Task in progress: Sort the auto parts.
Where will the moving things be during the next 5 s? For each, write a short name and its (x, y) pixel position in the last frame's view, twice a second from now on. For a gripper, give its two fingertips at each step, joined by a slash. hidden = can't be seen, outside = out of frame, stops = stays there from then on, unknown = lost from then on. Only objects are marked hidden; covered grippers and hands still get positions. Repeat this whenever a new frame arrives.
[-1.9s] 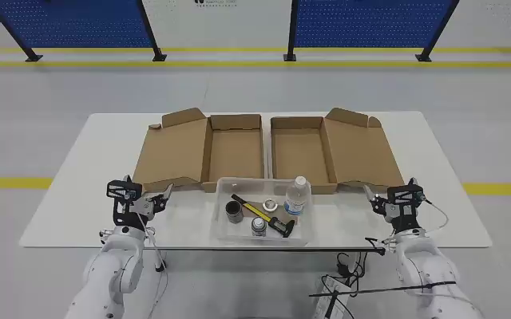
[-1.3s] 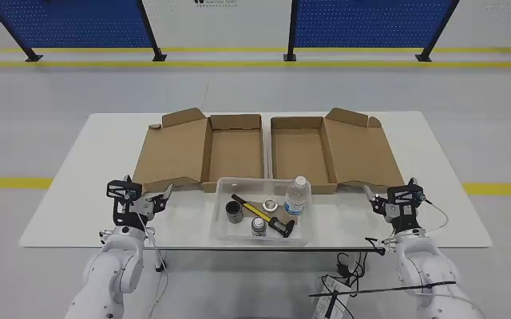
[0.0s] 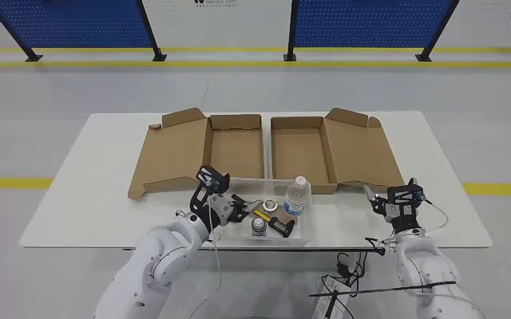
clear water bottle: (296, 196) (296, 196) (296, 196) (296, 196) (296, 196) (296, 196) (297, 196) (299, 198) (300, 192) (299, 182) (281, 187)
robot's left gripper: (229, 178)/(265, 209) (237, 182)/(270, 220) (237, 182)/(270, 219) (272, 166)/(299, 209) (287, 172)/(313, 210) (289, 176)/(314, 211) (290, 180)/(316, 211) (296, 184)/(315, 206) (302, 186)/(315, 201) (298, 170)/(313, 186) (279, 173)/(295, 192)

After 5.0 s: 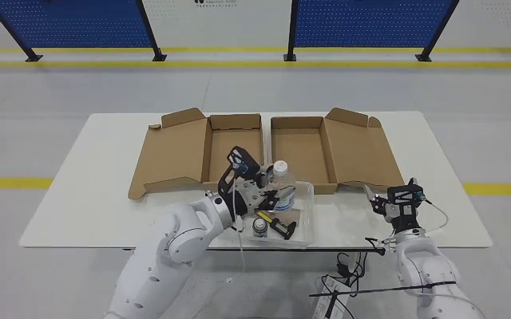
clear water bottle: (281, 187) (263, 208) (249, 190) (235, 171) (229, 157) (231, 155) (234, 144) (232, 143) (227, 151) (223, 157) (219, 160)
robot's left gripper: (279, 173)/(295, 192) (262, 190)/(277, 212) (261, 190)/(276, 211) (233, 163)/(250, 178) (223, 143)/(242, 155) (223, 143)/(242, 155) (231, 125)/(250, 135) (221, 133)/(239, 140) (220, 144)/(237, 150) (216, 148)/(235, 155) (206, 144)/(241, 158)

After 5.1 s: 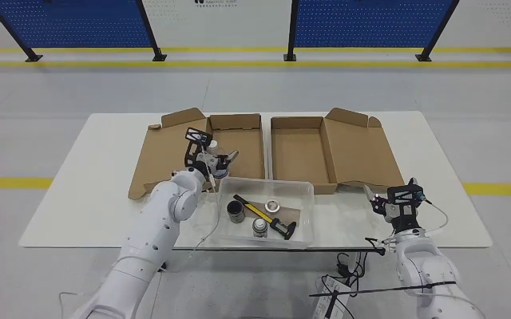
robot's left gripper: (206, 142)/(242, 157) (210, 133)/(249, 152) (243, 170)/(271, 206) (243, 186)/(265, 226) (243, 186)/(265, 226) (255, 196)/(277, 236) (257, 204)/(279, 241) (257, 209)/(278, 245) (259, 213)/(277, 242) (256, 213)/(274, 242) (255, 212)/(272, 239)

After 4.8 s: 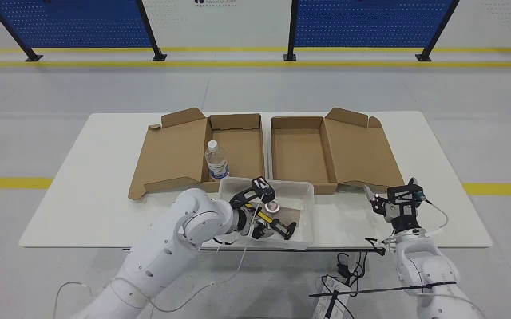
small spray can: (259, 228) (259, 229) (259, 230) (259, 228) (266, 216) (279, 223) (291, 235) (291, 243) (282, 239) (273, 222) (264, 200)
robot's left gripper: (255, 212)/(273, 240) (255, 213)/(272, 240) (254, 215)/(270, 242) (258, 221)/(266, 235) (263, 210)/(272, 224) (276, 209)/(282, 227) (294, 225)/(295, 248) (294, 234)/(293, 258) (285, 233)/(285, 254) (271, 216)/(275, 234) (259, 193)/(268, 204)

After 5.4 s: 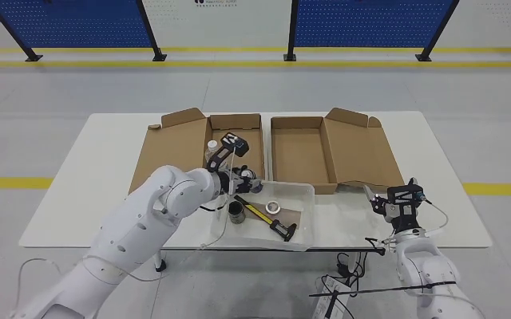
small spray can: (252, 181) (246, 172) (242, 163) (242, 158) (242, 152) (248, 158) (250, 165) (250, 167) stops
robot's left gripper: (248, 175)/(260, 184) (243, 164)/(257, 172) (238, 159)/(252, 166) (238, 154)/(252, 161) (238, 147)/(252, 153) (245, 151)/(258, 157) (248, 160)/(261, 166) (247, 164)/(260, 170) (237, 157)/(270, 173) (241, 146)/(275, 168) (249, 167)/(272, 206)

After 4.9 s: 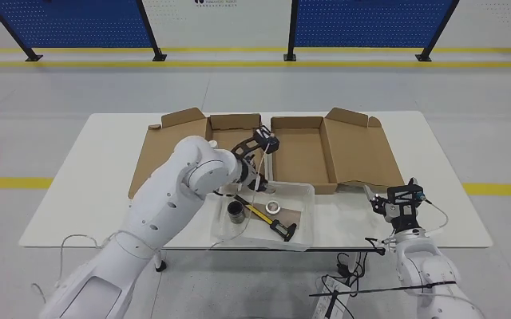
robot's left gripper: (248, 159)/(274, 196) (245, 184)/(263, 226) (245, 184)/(263, 226) (236, 176)/(254, 218) (238, 189)/(249, 216) (235, 193)/(244, 212) (231, 191)/(240, 210) (229, 193)/(237, 212) (233, 195)/(241, 214) (239, 199)/(247, 219) (241, 203)/(249, 220)

